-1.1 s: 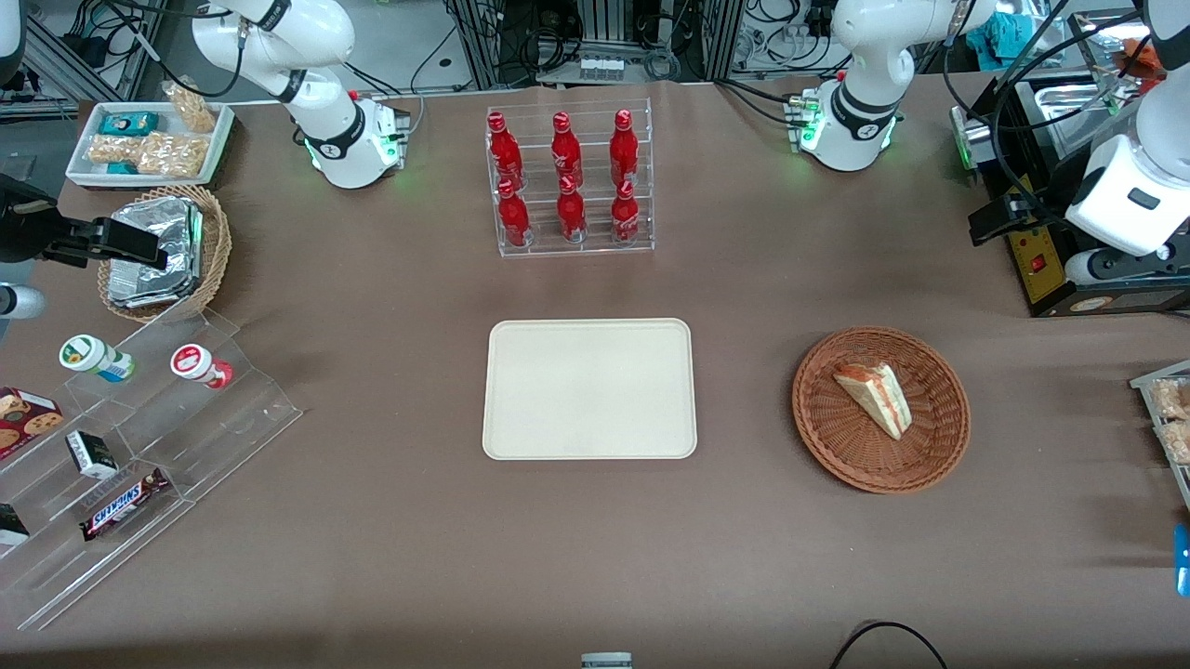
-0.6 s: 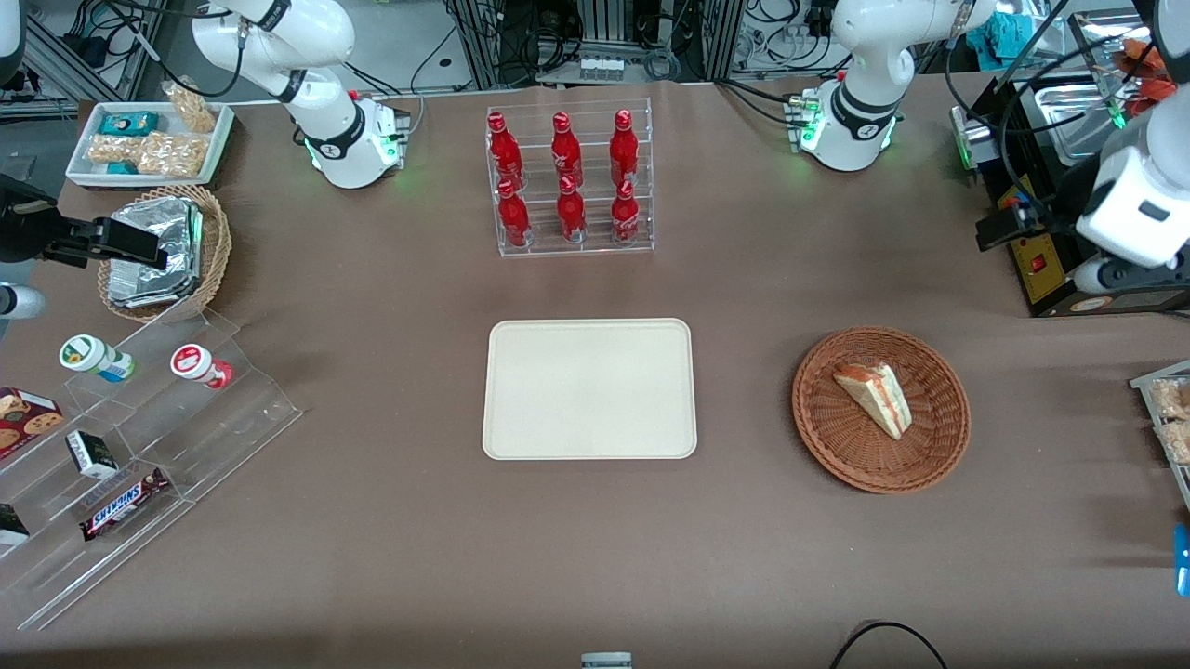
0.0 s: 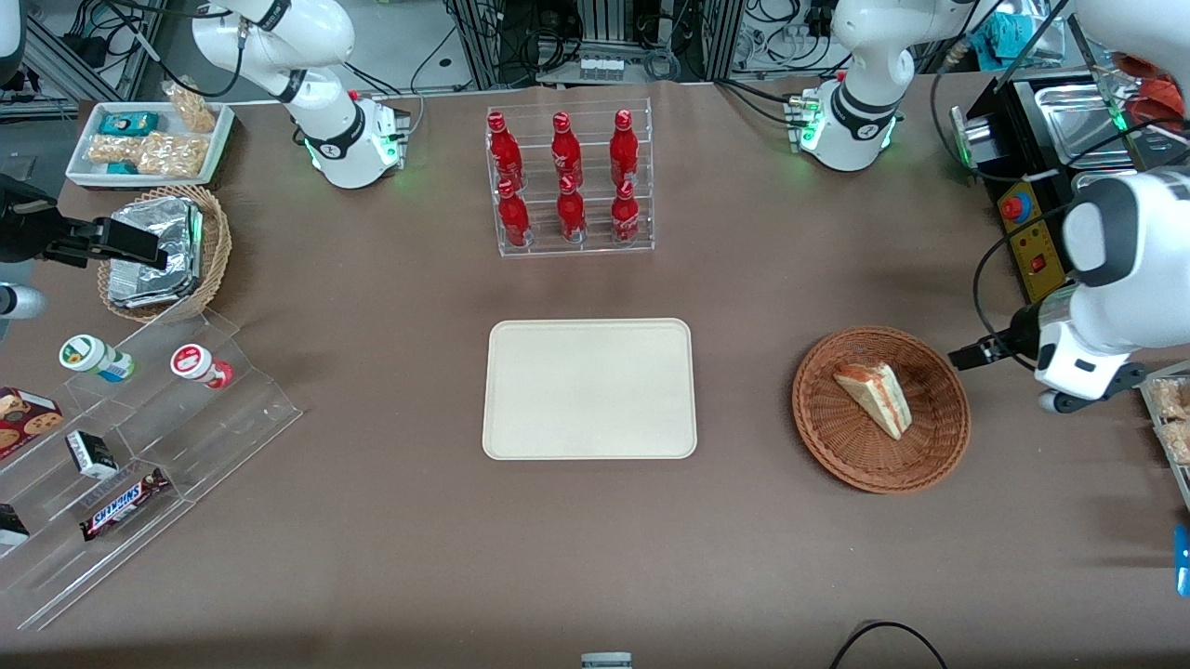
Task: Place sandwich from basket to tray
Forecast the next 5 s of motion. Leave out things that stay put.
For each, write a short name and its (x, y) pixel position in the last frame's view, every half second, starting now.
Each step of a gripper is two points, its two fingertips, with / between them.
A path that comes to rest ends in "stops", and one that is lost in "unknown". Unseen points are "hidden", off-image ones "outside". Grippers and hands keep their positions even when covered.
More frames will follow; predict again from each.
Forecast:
triangular sandwich: (876, 396) (876, 396) (876, 396) (876, 396) (876, 396) (876, 396) (876, 396) (858, 390) (816, 379) (671, 355) (604, 361)
gripper: (954, 360)/(1003, 338) (928, 387)/(962, 351) (877, 396)/(911, 361) (877, 397)/(911, 363) (876, 399)/(910, 364) (870, 402)/(903, 368) (860, 412)/(891, 378) (868, 404)/(881, 390) (808, 369)/(816, 365) (653, 334)/(662, 333) (598, 347)/(607, 347)

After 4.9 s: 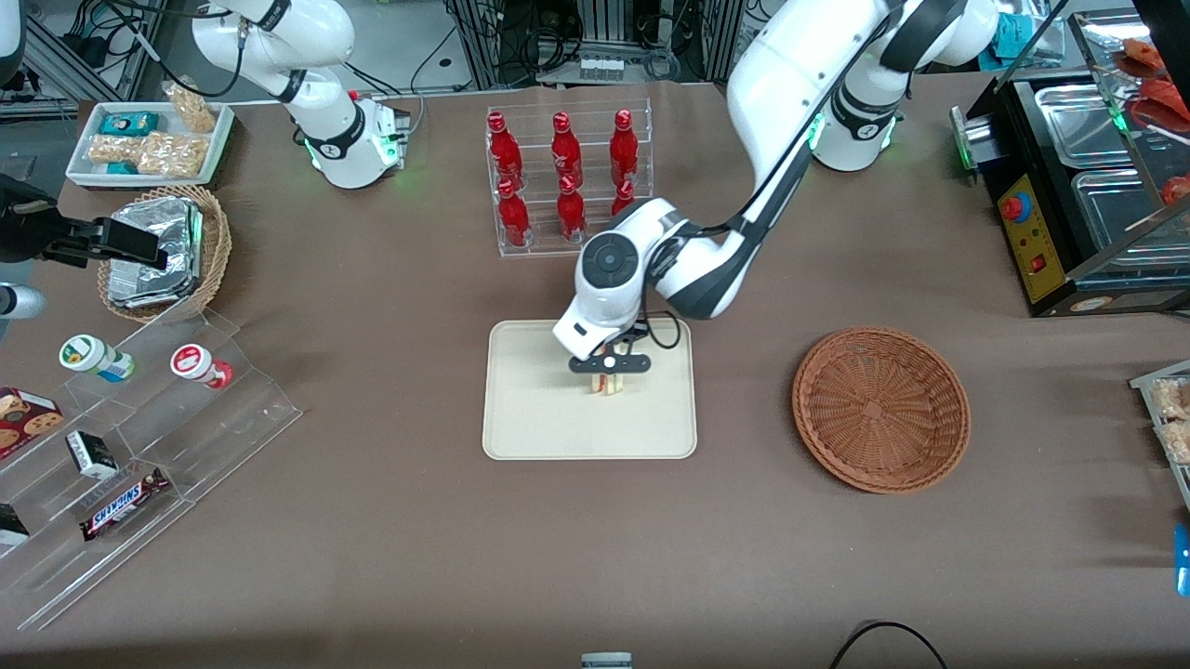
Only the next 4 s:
gripper: (602, 345)/(610, 345) (587, 354)/(603, 353) (601, 378)/(653, 368) (771, 351)/(833, 332) (913, 296)/(981, 278) (987, 283)/(1058, 269) (1024, 250)/(1098, 234) (1027, 246)/(1102, 230) (998, 231)/(1074, 218)

